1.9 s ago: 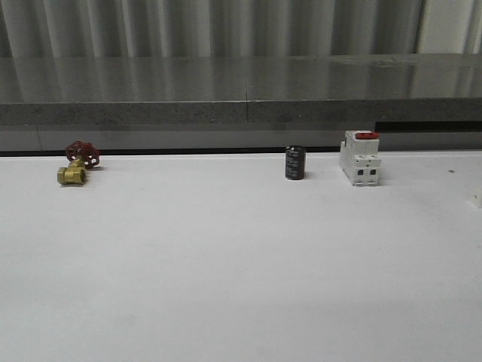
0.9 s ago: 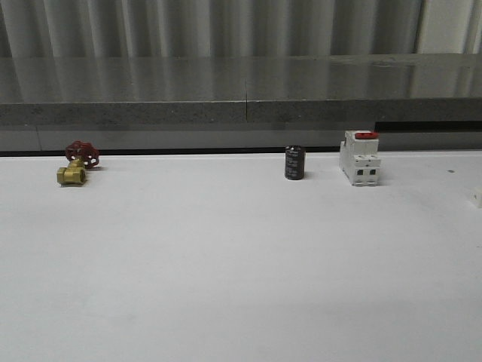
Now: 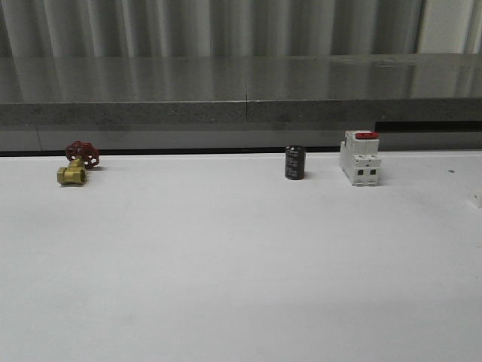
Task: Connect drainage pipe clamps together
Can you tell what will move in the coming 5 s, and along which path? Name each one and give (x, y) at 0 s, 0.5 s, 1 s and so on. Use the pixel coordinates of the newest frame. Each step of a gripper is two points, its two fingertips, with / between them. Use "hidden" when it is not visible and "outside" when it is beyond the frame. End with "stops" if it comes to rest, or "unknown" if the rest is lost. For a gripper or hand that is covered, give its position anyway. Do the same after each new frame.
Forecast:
white half-ring pipe clamp: hidden hidden hidden hidden hidden hidden hidden hidden (20, 118) (110, 172) (140, 208)
robot's left gripper: outside outside outside outside outside outside outside outside outside (85, 172)/(98, 173) (116, 210)/(129, 210)

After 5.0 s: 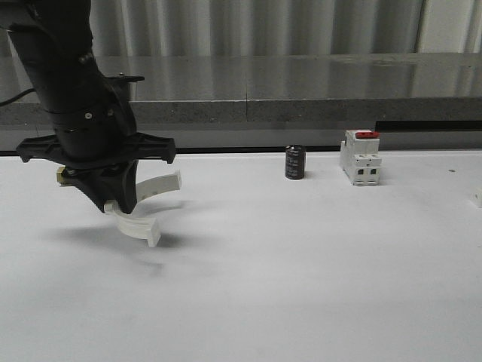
white half-ring pipe clamp: (140, 208) (151, 218) (151, 229) (152, 235) stops
robot's left gripper: (116, 210)/(129, 210) (127, 221)/(140, 221) (125, 231)/(140, 232) (107, 208)/(157, 212) (9, 79)/(65, 80) outside outside outside stops

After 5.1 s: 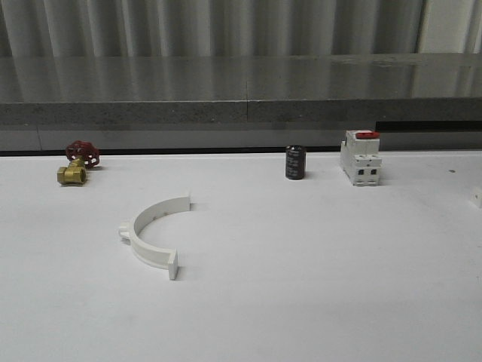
white half-ring pipe clamp: (478, 198) (478, 198) (478, 198) (478, 198) (478, 198) (450, 191) (383, 176) (296, 178) (243, 208) (225, 223) (219, 227)
robot's right gripper: outside outside outside outside outside outside (473, 150)/outside (311, 171)/(330, 171) (250, 206)/(268, 206) (244, 229)/(261, 229) (233, 227)/(250, 228)

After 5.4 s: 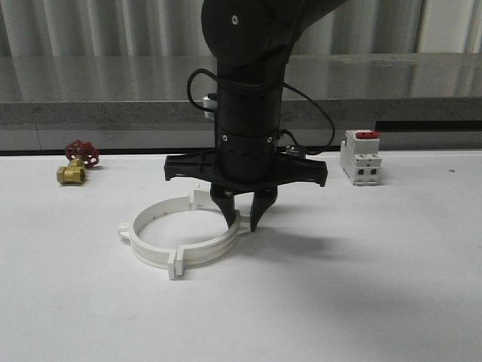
robot's right gripper: (233, 226)/(250, 228) (230, 225)/(247, 226) (233, 226)/(250, 228) (224, 225)/(255, 227) (226, 174)/(257, 175) (367, 67)/(404, 68) outside outside outside outside outside

